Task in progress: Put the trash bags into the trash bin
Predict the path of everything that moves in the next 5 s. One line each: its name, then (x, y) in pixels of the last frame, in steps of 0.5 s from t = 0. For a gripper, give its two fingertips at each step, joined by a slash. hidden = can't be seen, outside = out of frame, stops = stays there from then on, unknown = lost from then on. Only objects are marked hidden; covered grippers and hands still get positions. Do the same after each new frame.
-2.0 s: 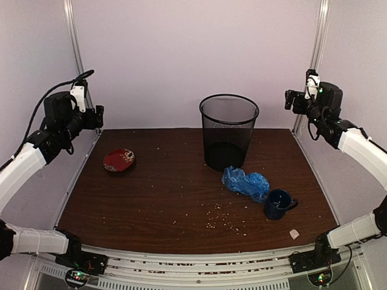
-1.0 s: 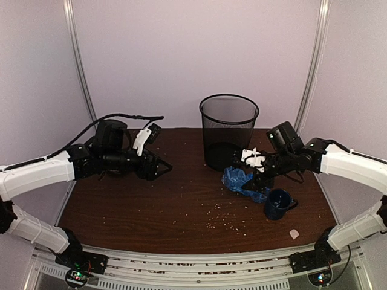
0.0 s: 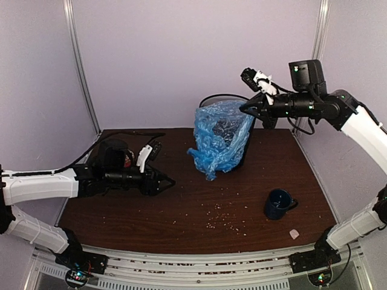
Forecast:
blue plastic trash bag: (220, 137) (221, 206) (228, 189) (233, 169) (234, 183) (236, 188) (229, 195) (217, 196) (197, 187) (192, 187) (186, 163)
robot's left gripper: (168, 177)/(175, 183) (164, 181)/(172, 186) (186, 184)/(195, 190) (203, 171)/(216, 175) (201, 161)/(217, 167) (210, 162)/(220, 180) (215, 174)/(219, 183) (200, 166)/(200, 166) (173, 169)/(173, 169) (167, 169)/(167, 169) (162, 164)/(162, 164)
robot's right gripper: (239, 110)/(239, 110) (239, 183)/(239, 183) (238, 159)/(238, 159) (239, 148)/(239, 148) (240, 157)/(240, 157) (235, 166)/(235, 166) (229, 174)/(229, 174) (230, 184)/(230, 170) (224, 199)/(227, 186) (219, 196)/(226, 185) (217, 174)/(217, 174)

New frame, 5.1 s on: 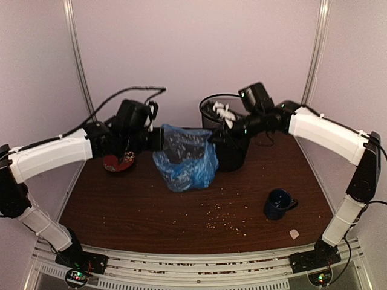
blue plastic trash bag: (185, 157) (187, 130) (193, 197) (195, 193) (194, 199) (192, 202) (183, 198) (171, 191) stops
robot's left gripper: (163, 137)/(163, 137) (165, 148)/(165, 148) (151, 163)/(151, 163) (148, 165)/(148, 165) (145, 205)/(145, 205) (142, 214)/(142, 214) (140, 212)/(140, 212) (135, 212)/(135, 212) (142, 214)/(142, 214) stops
robot's right gripper: (210, 139)/(210, 139) (235, 148)/(235, 148) (242, 185)/(242, 185) (228, 167)/(228, 167) (220, 191)/(221, 186) (244, 207)/(244, 191) (224, 213)/(223, 201) (213, 194)/(214, 184) (216, 196)/(218, 187) (204, 190)/(206, 182) (200, 190)/(201, 187)

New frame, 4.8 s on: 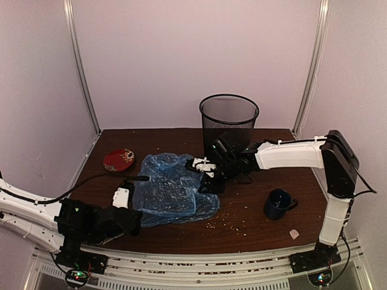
blue plastic trash bag: (172, 191) (171, 190) (154, 131) (168, 174) (157, 119) (157, 111) (153, 147) (170, 98) (163, 174) (165, 171) (155, 99)
robot's left gripper: (141, 214)/(141, 214) (139, 211)/(139, 211) (100, 103)/(100, 103) (127, 192)/(127, 192) (118, 58)/(118, 58) (133, 186)/(133, 186) (109, 95)/(109, 95) (91, 74)/(91, 74) (124, 186)/(124, 186) (118, 140)/(118, 140) (127, 70)/(127, 70)
robot's right gripper: (200, 191)/(202, 184) (201, 186)/(201, 186) (206, 83)/(206, 83) (203, 180)/(203, 180) (197, 45)/(197, 45) (208, 185)/(208, 185) (205, 107)/(205, 107) (225, 57)/(225, 57) (215, 196)/(215, 196) (206, 123)/(206, 123) (189, 72)/(189, 72)

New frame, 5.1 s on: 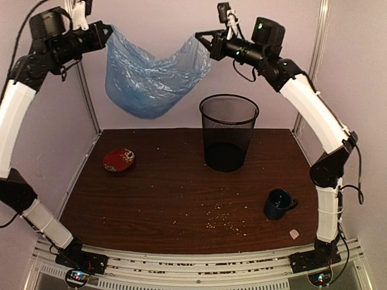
blue plastic trash bag: (151, 76) (128, 62) (109, 188) (93, 108) (162, 120) (148, 195) (147, 197) (147, 197) (145, 202) (142, 204) (138, 207)
robot's left gripper: (115, 30)/(115, 30) (127, 131)/(127, 131) (110, 158)/(110, 158) (77, 26)/(77, 26) (122, 178)/(122, 178) (107, 154)/(107, 154) (92, 139)/(92, 139) (103, 146)/(103, 146) (95, 152)/(95, 152) (85, 154)/(85, 154) (86, 155)/(86, 155)
robot's right gripper: (197, 35)/(197, 35) (195, 124)/(195, 124) (208, 173)/(208, 173) (200, 51)/(200, 51) (198, 195)/(198, 195) (197, 156)/(197, 156) (202, 138)/(205, 128) (224, 116)/(231, 107) (220, 133)/(226, 126) (220, 133)/(224, 127) (216, 115)/(223, 107)

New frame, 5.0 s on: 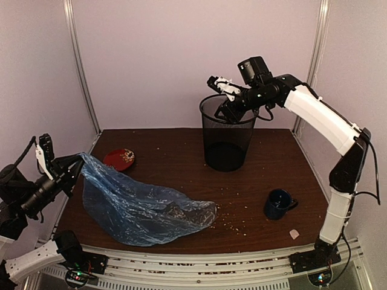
blue plastic trash bag: (138, 207) (138, 207) (138, 207) (138, 205) (138, 205) (138, 206) (138, 207) (138, 207) (137, 187) (142, 110) (196, 68)
black mesh trash bin: (228, 132) (228, 132) (230, 136) (226, 148) (219, 158) (216, 162) stops
robot's left gripper: (86, 155)/(86, 155) (86, 155)/(86, 155) (86, 155)/(86, 155) (83, 154)/(83, 154) (84, 154)/(84, 154) (88, 155)/(88, 155) (88, 155)/(88, 155) (88, 155)/(88, 155) (90, 138)/(90, 138) (90, 19)/(90, 19) (175, 10)/(175, 10)
robot's right gripper: (216, 116)/(224, 107) (213, 126)/(218, 120) (214, 128)/(215, 127) (214, 146)/(214, 144) (208, 170)/(209, 163) (211, 169)/(210, 158) (223, 203)/(221, 189) (208, 218)/(206, 207) (195, 165)/(195, 165) (237, 54)/(237, 54) (282, 39)/(282, 39)

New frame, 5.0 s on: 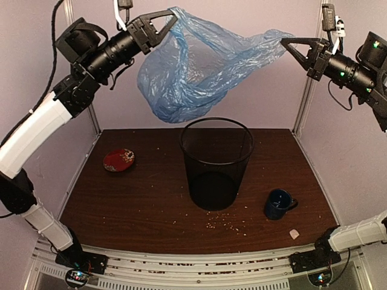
blue plastic trash bag: (200, 65) (234, 96) (229, 106) (221, 113) (225, 115) (228, 114) (227, 115) (226, 116) (222, 116) (218, 119) (221, 123)
robot's left gripper: (179, 12)/(179, 12) (205, 58)/(205, 58) (179, 56)/(179, 56) (181, 76)/(181, 76) (206, 83)/(206, 83) (223, 77)/(223, 77) (201, 85)/(201, 85) (189, 87)/(189, 87) (184, 89)/(184, 89) (181, 101)/(181, 101) (195, 107)/(195, 107)
robot's right gripper: (283, 40)/(283, 40) (287, 47)/(287, 47) (263, 56)/(263, 56) (239, 60)/(239, 60) (247, 59)/(247, 59) (251, 56)/(258, 52) (288, 83)/(300, 76) (268, 118)/(274, 115) (242, 121)/(246, 118) (234, 124)/(239, 120) (266, 110)/(276, 105)

